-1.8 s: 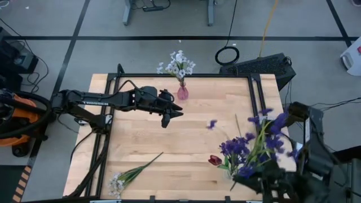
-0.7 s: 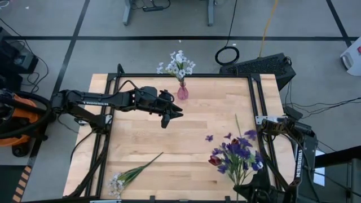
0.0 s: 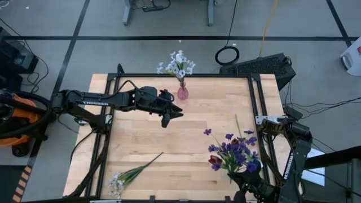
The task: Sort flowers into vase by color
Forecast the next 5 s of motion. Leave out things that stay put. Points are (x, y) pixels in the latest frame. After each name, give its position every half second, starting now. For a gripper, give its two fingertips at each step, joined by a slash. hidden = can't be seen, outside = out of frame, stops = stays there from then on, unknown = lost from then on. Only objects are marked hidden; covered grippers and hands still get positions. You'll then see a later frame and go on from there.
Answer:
purple flower bunch: (234, 154) (239, 148) (240, 149) (246, 163) (244, 169) (237, 170) stops
robot's left gripper: (182, 110)/(183, 114) (182, 109)/(183, 113) (182, 112)/(183, 116) (183, 115)/(183, 119) (183, 115)/(183, 119) (182, 115)/(183, 120) (182, 115)/(183, 120) (183, 115)/(183, 120) (182, 114)/(182, 119) (178, 118)/(178, 122) (175, 123)/(175, 127)
robot's right gripper: (229, 172)/(229, 172) (233, 162)/(233, 162) (233, 164)/(234, 162) (233, 173)/(233, 171) (232, 180)/(235, 175) (240, 186)/(242, 180) (264, 174)/(265, 171) (261, 142)/(261, 142) (245, 117)/(245, 117) (237, 115)/(237, 115) (234, 114)/(234, 114)

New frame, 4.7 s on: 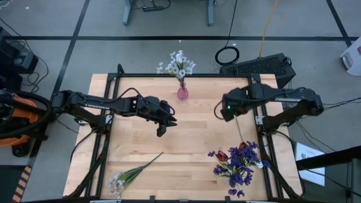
white tulip: (246, 145) (246, 145) (246, 145) (246, 145) (238, 142) (226, 135) (214, 128) (203, 121) (199, 118) stops
robot's left gripper: (177, 121)/(177, 125) (173, 125)/(173, 129) (173, 126)/(173, 130) (176, 123)/(176, 127) (176, 121)/(176, 124) (177, 114)/(177, 118) (180, 111)/(180, 116) (192, 113)/(190, 115) (199, 114)/(197, 115) (198, 113)/(196, 112) (200, 115)/(197, 115)
robot's right gripper: (236, 111)/(236, 111) (238, 122)/(238, 122) (236, 134)/(240, 133) (241, 143)/(245, 141) (241, 146)/(241, 146) (219, 122)/(219, 122) (207, 108)/(207, 108) (200, 106)/(200, 106) (196, 107)/(196, 107) stops

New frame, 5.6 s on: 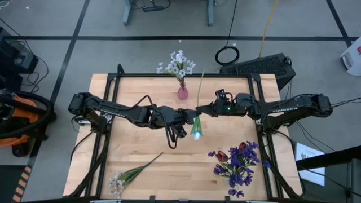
white tulip: (197, 116) (197, 117) (193, 115) (182, 105) (163, 91) (162, 82) (175, 72) (179, 67) (180, 66) (185, 70) (189, 75)
robot's left gripper: (201, 112)/(199, 112) (200, 113)/(200, 113) (198, 109)/(198, 109) (180, 99)/(180, 100) (165, 90)/(165, 91) (166, 82)/(167, 82) (177, 70)/(177, 70) (179, 67)/(180, 68) (177, 66)/(177, 66) (186, 71)/(186, 71) (188, 77)/(188, 78)
robot's right gripper: (196, 108)/(196, 108) (196, 108)/(196, 108) (198, 108)/(198, 108) (214, 113)/(215, 113) (231, 121)/(233, 120) (229, 117)/(229, 117) (225, 117)/(225, 117) (225, 116)/(225, 116) (225, 114)/(225, 114) stops

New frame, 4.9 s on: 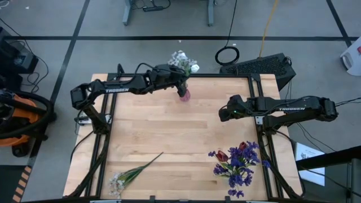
white tulip: (189, 74) (189, 78) (190, 82) (182, 87) stops
white flower bunch: (129, 177) (129, 177) (129, 177) (129, 177) (129, 177) (129, 177) (129, 177) (137, 169) (148, 159) (158, 150) (176, 136)
robot's left gripper: (188, 77)/(189, 77) (187, 78)/(188, 81) (180, 77)/(183, 81) (171, 84)/(173, 88) (157, 102)/(161, 105) (146, 132)/(150, 135) (136, 159)/(139, 163) (133, 173)/(135, 178) (127, 177)/(128, 181) (150, 161)/(150, 161) (189, 131)/(189, 131)
robot's right gripper: (225, 114)/(225, 114) (226, 112)/(226, 112) (226, 111)/(226, 111) (225, 109)/(225, 109) (225, 109)/(225, 109) (224, 109)/(224, 109) (224, 109)/(224, 109) (224, 109)/(224, 109) (224, 109)/(224, 109) (226, 111)/(226, 111) (221, 107)/(221, 107)

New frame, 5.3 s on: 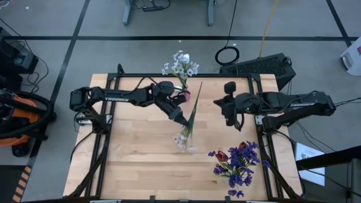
white flower bunch: (188, 127) (187, 129) (190, 130) (192, 130) (195, 125) (200, 101) (217, 75) (217, 64) (207, 62) (198, 61) (196, 62)
robot's left gripper: (189, 126)/(189, 126) (189, 127)/(189, 127) (190, 129)/(190, 129) (192, 129)/(192, 129) (192, 124)/(192, 125) (168, 110)/(169, 113) (147, 104)/(148, 108) (151, 102)/(152, 106) stops
robot's right gripper: (214, 102)/(214, 102) (201, 111)/(200, 108) (197, 115)/(195, 112) (194, 116)/(193, 116) (202, 114)/(202, 114) (215, 100)/(215, 100) (208, 89)/(208, 89) (206, 76)/(206, 76) (190, 74)/(190, 74) stops

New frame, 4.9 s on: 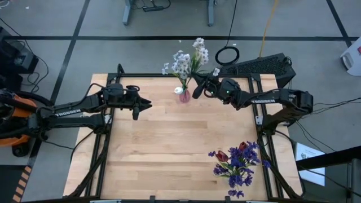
white tulip: (180, 90) (180, 90) (177, 88) (173, 86) stops
white flower bunch: (197, 60) (191, 67) (187, 71) (184, 75) stops
robot's left gripper: (151, 102)/(152, 106) (151, 102)/(152, 106) (151, 103)/(152, 106) (151, 103)/(152, 107) (151, 102)/(152, 105) (157, 103)/(157, 107) (159, 110)/(159, 115) (149, 117)/(149, 121) (141, 116)/(141, 121) stops
robot's right gripper: (193, 72)/(193, 72) (189, 77)/(189, 77) (185, 84)/(185, 84) (184, 88)/(185, 87) (195, 90)/(198, 86) (209, 96)/(211, 93) (209, 96)/(209, 95) (209, 96)/(209, 96) (209, 96)/(209, 96) (208, 97)/(208, 97) (206, 108)/(206, 108)

